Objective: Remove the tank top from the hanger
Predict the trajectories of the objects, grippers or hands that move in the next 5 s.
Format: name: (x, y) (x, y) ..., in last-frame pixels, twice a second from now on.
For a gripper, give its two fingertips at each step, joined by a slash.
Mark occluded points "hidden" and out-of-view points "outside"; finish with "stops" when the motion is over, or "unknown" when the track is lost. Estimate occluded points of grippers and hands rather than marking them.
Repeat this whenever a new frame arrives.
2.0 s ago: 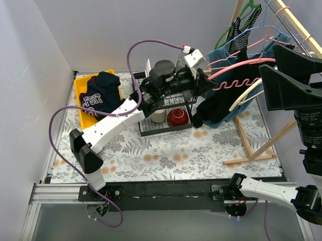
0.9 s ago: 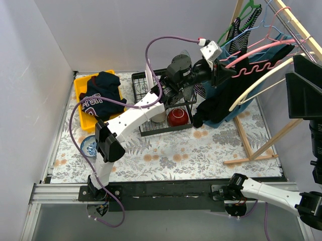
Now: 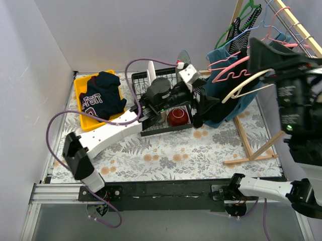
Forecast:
black tank top: (229, 91) (229, 91) (229, 91) (228, 90) (229, 91) (230, 91) (231, 90) (232, 90) (233, 89) (233, 87) (234, 85)
thin pink wire hanger: (261, 46) (261, 46) (261, 47) (261, 47) (261, 47) (261, 47) (261, 47) (261, 46) (263, 45) (266, 42) (268, 40)
thick pink plastic hanger: (266, 60) (274, 56) (274, 57) (274, 58) (275, 59) (275, 60) (274, 60) (274, 60) stops
cream plastic hanger: (273, 77) (279, 73) (278, 73) (277, 73) stops
robot's left gripper: (207, 83)/(219, 99) (178, 82)/(191, 101) (153, 88)/(167, 107) (152, 91)/(166, 108) (183, 68)/(199, 83) (209, 59)/(221, 69) (215, 62)/(221, 68) (221, 67)/(223, 70) (228, 67)/(228, 67) (230, 59)/(230, 59) (231, 50)/(231, 50)
robot's right gripper: (249, 36)/(270, 41) (204, 41)/(228, 43) (240, 39)/(255, 45) (244, 41)/(254, 46) (237, 41)/(249, 44) (255, 56)/(268, 49) (262, 67)/(275, 58) (265, 68)/(278, 60) stops

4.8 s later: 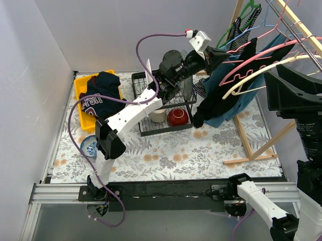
black tank top: (233, 85) (234, 84) (232, 83) (228, 82) (225, 83) (224, 84) (222, 86) (222, 88) (222, 91) stops
thin pink wire hanger: (268, 41) (268, 39) (266, 35) (261, 35) (258, 36) (255, 37) (253, 41) (251, 43) (249, 44) (248, 47) (241, 51)
cream plastic hanger: (276, 74) (276, 74) (275, 74) (275, 74) (275, 74) (275, 74) (274, 72) (272, 68) (270, 65) (272, 71) (275, 73)
robot's left gripper: (230, 54)/(230, 54) (229, 47)/(229, 47) (229, 30)/(229, 30) (227, 27)/(227, 27) (226, 27)/(226, 27) (225, 23)/(225, 23) (225, 26)/(225, 26) (224, 27)/(224, 27) (222, 29)/(222, 29) (211, 40)/(211, 40) (195, 58)/(200, 67)
robot's right gripper: (266, 68)/(278, 62) (268, 67)/(279, 61) (268, 66)/(279, 60) (265, 63)/(276, 57) (262, 58)/(273, 53) (261, 27)/(270, 29) (259, 21)/(274, 30) (259, 16)/(272, 26) (267, 16)/(270, 18) (269, 19)/(269, 19) (254, 17)/(254, 17)

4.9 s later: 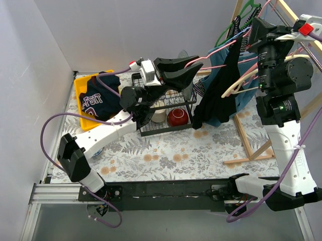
black tank top: (220, 91) (218, 92) (217, 95) (215, 112) (206, 154) (200, 164) (199, 159) (199, 157) (199, 155) (198, 152) (176, 133)
thin pink wire hanger: (242, 50) (237, 52) (234, 58) (238, 71) (239, 75) (233, 70) (228, 65) (228, 63) (229, 60) (228, 61) (226, 58)
cream plastic hanger: (275, 73) (274, 73) (275, 73) (278, 76) (280, 78) (278, 76) stops
robot's left gripper: (198, 57)/(201, 62) (186, 55)/(198, 79) (163, 74)/(174, 101) (173, 75)/(182, 100) (203, 91)/(204, 111) (188, 97)/(192, 118) (196, 109)/(197, 128) (199, 113)/(197, 132) (202, 117)/(200, 136) (208, 131)/(208, 131) (172, 99)/(172, 99)
robot's right gripper: (257, 17)/(257, 17) (255, 12)/(255, 12) (256, 12)/(256, 12) (264, 20)/(264, 20) (264, 30)/(264, 30) (248, 36)/(248, 36) (247, 30)/(247, 30) (248, 29)/(248, 29) (250, 27)/(250, 27) (249, 29)/(249, 29) (241, 33)/(241, 33)

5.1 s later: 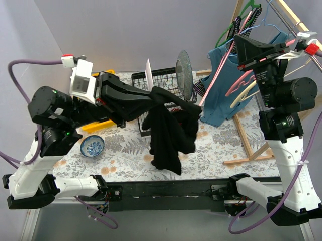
black tank top: (170, 128) (150, 113) (131, 97) (113, 88) (101, 90) (93, 91) (97, 93) (101, 96) stops
thin pink wire hanger: (225, 58) (226, 60) (226, 62) (226, 64) (224, 67) (222, 70) (222, 75) (222, 81) (221, 83) (222, 85) (223, 86)
robot's left gripper: (164, 96)/(164, 96) (136, 50)/(136, 50) (113, 22)/(113, 22) outside (60, 14)/(60, 14) (85, 22)/(85, 22) outside (70, 60)/(70, 60) (87, 102)/(92, 97) (78, 83)/(94, 74) (106, 97)/(117, 92)
robot's right gripper: (237, 34)/(237, 34) (234, 34)/(234, 34) (246, 33)/(246, 33) (242, 32)/(242, 32) (240, 34)/(240, 34) (232, 39)/(232, 39) (232, 40)/(232, 40) (237, 46)/(237, 46) (236, 52)/(236, 52) (236, 55)/(236, 55) (240, 57)/(240, 57)

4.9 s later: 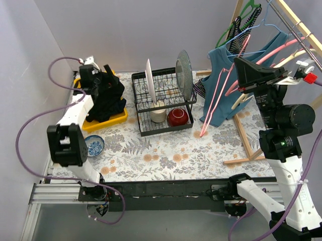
thin pink wire hanger: (222, 86) (226, 87) (229, 86) (230, 87) (230, 86) (232, 78) (234, 71) (238, 63) (238, 62) (248, 64) (252, 58)
robot's left gripper: (103, 85)/(116, 80) (104, 98)/(106, 97) (104, 94)/(108, 93) (101, 95)/(110, 92) (93, 81)/(108, 74) (112, 54)/(126, 58) (165, 64)/(172, 80) (191, 78)/(200, 92) (194, 83)/(194, 83) (197, 80)/(197, 80) (204, 73)/(204, 73)
robot's right gripper: (238, 56)/(238, 56) (244, 57)/(244, 57) (248, 56)/(248, 56) (251, 57)/(251, 57) (247, 55)/(247, 55) (235, 49)/(235, 49) (243, 40)/(243, 40) (246, 37)/(246, 37) (242, 36)/(242, 36) (245, 34)/(269, 34) (316, 41)/outside

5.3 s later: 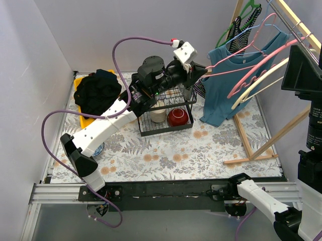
thin pink wire hanger: (255, 54) (263, 45) (269, 52) (268, 53) (269, 54) (269, 54) (269, 54) (269, 54) (269, 54) (270, 53) (273, 51)
thick pink plastic hanger: (271, 65) (270, 64) (270, 64) (270, 64) (270, 64) (270, 64) (270, 64) (270, 64) (270, 63) (271, 63) (277, 60)
cream plastic hanger: (276, 74) (276, 74) (276, 74) (276, 74) (276, 74) (276, 74) (276, 74) (275, 73) (275, 72) (275, 70) (280, 67)
robot's left gripper: (208, 69)/(208, 69) (216, 62)/(216, 62) (227, 65)/(227, 65) (200, 69)/(214, 84) (167, 79)/(181, 98) (156, 94)/(170, 112) (150, 92)/(165, 108) (148, 94)/(164, 108) (147, 93)/(164, 107) (148, 93)/(164, 107) (147, 90)/(163, 104)
robot's right gripper: (296, 41)/outside (299, 44)/outside (298, 49)/outside (269, 36)/(292, 37) (218, 39)/(235, 43) (222, 39)/(232, 44) (225, 38)/(232, 42) (225, 38)/(231, 43) (228, 39)/(234, 43) stops

